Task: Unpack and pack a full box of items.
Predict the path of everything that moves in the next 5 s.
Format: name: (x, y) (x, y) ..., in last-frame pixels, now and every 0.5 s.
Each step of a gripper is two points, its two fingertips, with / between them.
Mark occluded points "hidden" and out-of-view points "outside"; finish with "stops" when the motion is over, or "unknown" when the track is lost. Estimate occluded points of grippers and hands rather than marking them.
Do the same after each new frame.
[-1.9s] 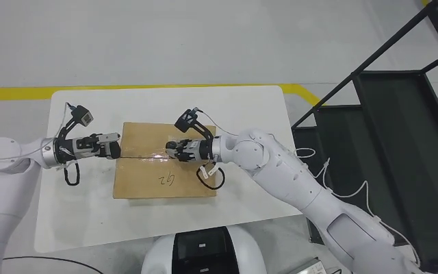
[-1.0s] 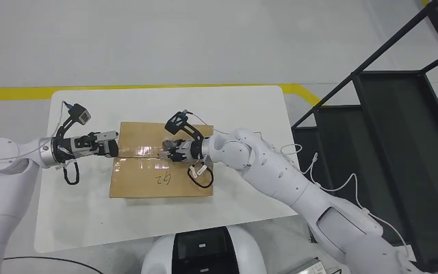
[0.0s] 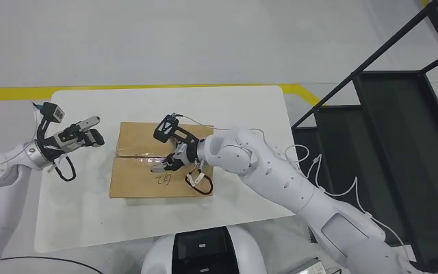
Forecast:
taped cardboard box: (162, 161) (162, 161) (162, 161) (160, 157) (159, 157) (159, 156) (160, 154) (163, 151) (168, 147) (180, 145) (183, 145)
robot's left gripper: (105, 134)/(97, 118) (108, 135)/(101, 119) (107, 134)/(100, 119) (108, 134)/(101, 119) (114, 134)/(93, 123) (121, 137)/(104, 126) (124, 137)/(109, 126) stops
robot's right gripper: (151, 172)/(174, 139) (153, 174)/(175, 137) (149, 166)/(171, 124) (150, 164)/(172, 119) (163, 154)/(189, 117) (177, 154)/(196, 124) (187, 146)/(213, 109) (183, 145)/(207, 103) (193, 129)/(228, 91) (201, 126)/(237, 89) (192, 146)/(221, 103)

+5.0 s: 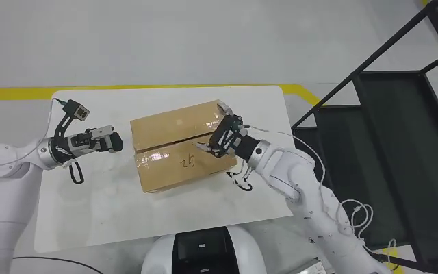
taped cardboard box: (183, 145) (175, 159) stops
robot's left gripper: (125, 140)/(111, 129) (127, 139)/(113, 128) (129, 139)/(117, 127) (128, 138)/(116, 126) (128, 138)/(116, 126) (111, 124)/(86, 111) (106, 126)/(82, 114) stops
robot's right gripper: (192, 146)/(221, 103) (210, 165)/(208, 123) (205, 166)/(212, 128) (211, 142)/(223, 112) (185, 160)/(207, 126) (203, 157)/(216, 122) (202, 159)/(215, 123) (194, 181)/(202, 146) (190, 184)/(198, 152) (191, 180)/(197, 145) (208, 171)/(219, 146)

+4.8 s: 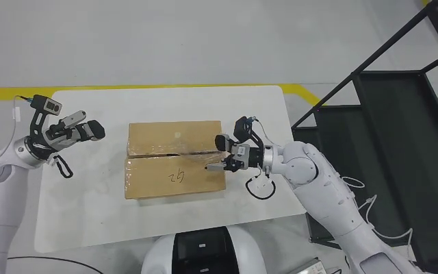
taped cardboard box: (175, 160) (175, 160) (175, 160) (175, 160) (175, 160) (175, 160) (172, 160) (167, 160) (161, 160) (155, 160) (156, 159)
robot's left gripper: (106, 126)/(82, 114) (108, 126)/(84, 114) (113, 130)/(88, 122) (115, 131)/(93, 122) (116, 133)/(95, 123) (116, 134)/(95, 124) (113, 132)/(91, 121) (113, 131)/(91, 119) (115, 132)/(94, 120) (94, 140)/(67, 123) (105, 163)/(97, 143)
robot's right gripper: (206, 170)/(216, 140) (201, 172)/(210, 147) (186, 162)/(203, 129) (193, 148)/(207, 123) (188, 151)/(199, 128) (187, 153)/(196, 134) (180, 150)/(180, 150) (175, 139)/(175, 139) (173, 134)/(173, 134) stops

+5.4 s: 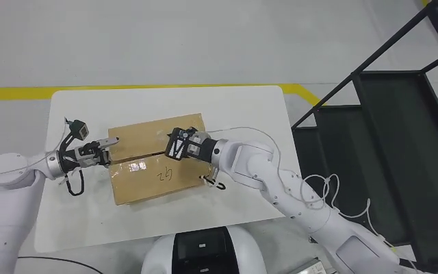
robot's left gripper: (120, 157)/(117, 138) (125, 154)/(123, 136) (125, 151)/(122, 132) (125, 149)/(122, 131) (124, 148)/(120, 131) (111, 140)/(96, 122) (124, 150)/(100, 137) (134, 147)/(126, 138) (129, 155)/(112, 145) (131, 154)/(127, 143) (127, 150)/(120, 139)
robot's right gripper: (169, 136)/(169, 136) (162, 134)/(162, 134) (157, 130)/(157, 130) (144, 143)/(148, 131) (136, 175)/(149, 123) (134, 181)/(146, 131) (140, 169)/(160, 119) (147, 164)/(168, 114) (147, 164)/(169, 114) (144, 172)/(163, 122) (140, 170)/(157, 125)

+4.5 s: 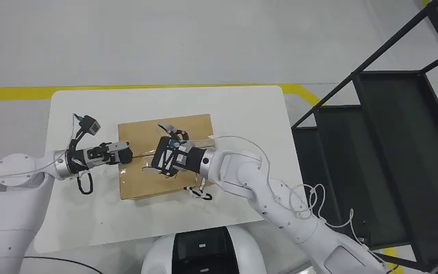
robot's left gripper: (131, 154)/(127, 143) (127, 150)/(120, 139) (122, 148)/(112, 136) (85, 137)/(47, 126) (86, 136)/(50, 124) (87, 136)/(52, 123) (87, 135)/(52, 121) (85, 136)/(48, 122) (82, 133)/(44, 120) (74, 129)/(29, 122) (73, 127)/(25, 118)
robot's right gripper: (144, 172)/(163, 122) (140, 170)/(157, 125) (138, 177)/(154, 132) (137, 183)/(152, 137) (138, 190)/(152, 145) (137, 195)/(148, 150) (128, 192)/(140, 145) (115, 198)/(120, 144) (121, 178)/(138, 125) (171, 165)/(186, 136) (184, 163)/(192, 145)

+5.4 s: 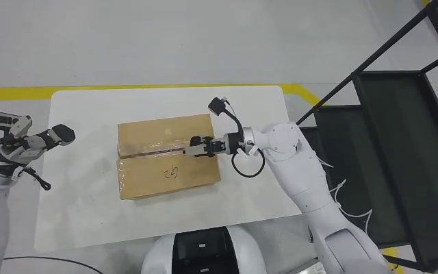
robot's left gripper: (73, 127)/(25, 118) (73, 127)/(25, 118) (73, 127)/(25, 118) (73, 127)/(25, 118) (73, 127)/(25, 118) (44, 126)/outside (41, 131)/outside (39, 136)/outside (43, 139)/outside (62, 129)/(9, 118) (100, 118)/(61, 103)
robot's right gripper: (186, 152)/(191, 147) (185, 142)/(195, 147) (194, 130)/(200, 142) (196, 134)/(203, 146) (170, 139)/(181, 149) (143, 149)/(160, 156) (121, 149)/(142, 155) (107, 150)/(131, 156) (94, 162)/(122, 164) (118, 139)/(135, 144) (193, 118)/(189, 115)

